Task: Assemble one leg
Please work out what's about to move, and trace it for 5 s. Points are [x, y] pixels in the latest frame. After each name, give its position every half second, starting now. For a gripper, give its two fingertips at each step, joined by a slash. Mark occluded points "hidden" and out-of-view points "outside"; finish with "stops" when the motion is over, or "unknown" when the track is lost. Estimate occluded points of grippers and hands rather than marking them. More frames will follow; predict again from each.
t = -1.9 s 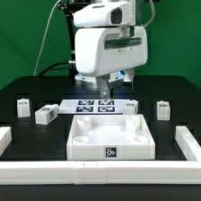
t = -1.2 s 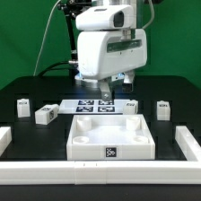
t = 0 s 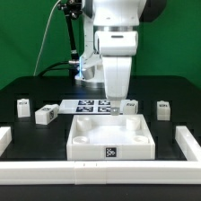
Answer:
white square tabletop: [111, 137] [111, 137] [111, 137] [111, 137] [113, 138] [115, 139] [127, 144] [139, 149] [143, 149] stops
gripper: [115, 114]/[113, 104] [113, 120]/[111, 110] [113, 128]/[111, 116] [113, 129]/[112, 120] [112, 125]/[112, 124] [112, 125]/[112, 124] [126, 129]/[126, 128] [135, 134]/[135, 133] [140, 135]/[138, 131] [141, 140]/[137, 127] [141, 140]/[137, 127]

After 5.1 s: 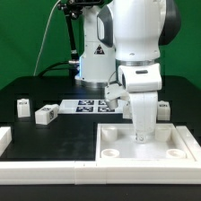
gripper: [141, 140]/[137, 127] [141, 122]/[139, 111] [137, 122]/[143, 111] [136, 118]/[158, 111] [149, 114]/[177, 112] [149, 113]/[177, 112] [151, 109]/[177, 109] [150, 110]/[176, 111] [150, 111]/[176, 111] [157, 111]/[169, 111] [157, 110]/[169, 111]

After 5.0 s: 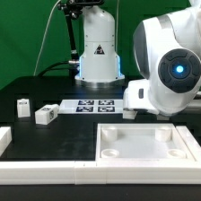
white table leg with tags: [163, 110] [165, 108] [166, 105] [168, 102] [168, 99] [166, 104] [171, 105] [170, 104] [166, 106] [163, 117] [170, 123]
gripper: [157, 110]/[169, 111] [158, 99]/[170, 98] [159, 105]/[172, 104] [160, 102]/[173, 100] [161, 95]/[175, 93] [158, 101]/[172, 99] [162, 101]/[177, 99] [161, 100]/[176, 98] [158, 103]/[173, 101] [151, 114]/[167, 112] [163, 116]/[179, 115]

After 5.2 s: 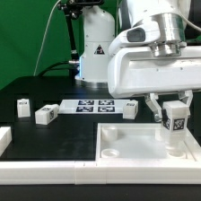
white table leg with tags: [174, 124] [178, 130] [176, 135] [174, 135] stops
gripper: [165, 120]/[180, 118] [169, 125]/[184, 123] [167, 130]/[182, 129] [159, 131]/[189, 128] [158, 131]/[191, 128] [158, 129]/[191, 124] [162, 128]/[195, 120] [158, 127]/[194, 121] [157, 129]/[188, 124] [164, 127]/[181, 125] [165, 127]/[183, 127]

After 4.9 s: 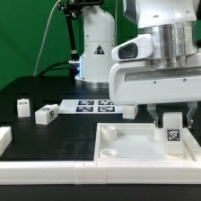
white table leg with tags: [173, 135] [176, 135] [178, 135] stops
gripper: [165, 127]/[182, 126] [172, 125]/[187, 128] [174, 125]/[188, 129] [168, 124]/outside [163, 127]/outside [163, 129]/[197, 124] [172, 128]/[188, 125] [172, 128]/[188, 126] [171, 127]/[188, 128] [173, 126]/[187, 128] [163, 126]/[199, 128]

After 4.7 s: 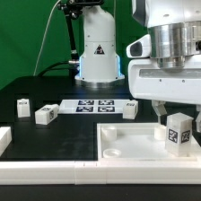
gripper: [169, 125]/[194, 129] [162, 125]/outside [164, 128]/[199, 124] [168, 128]/[191, 124] [171, 127]/[188, 126] [170, 127]/[187, 129] [172, 125]/[184, 129] [166, 124]/[189, 131] [160, 126]/[199, 128] [161, 129]/[199, 127] [171, 129]/[189, 128]

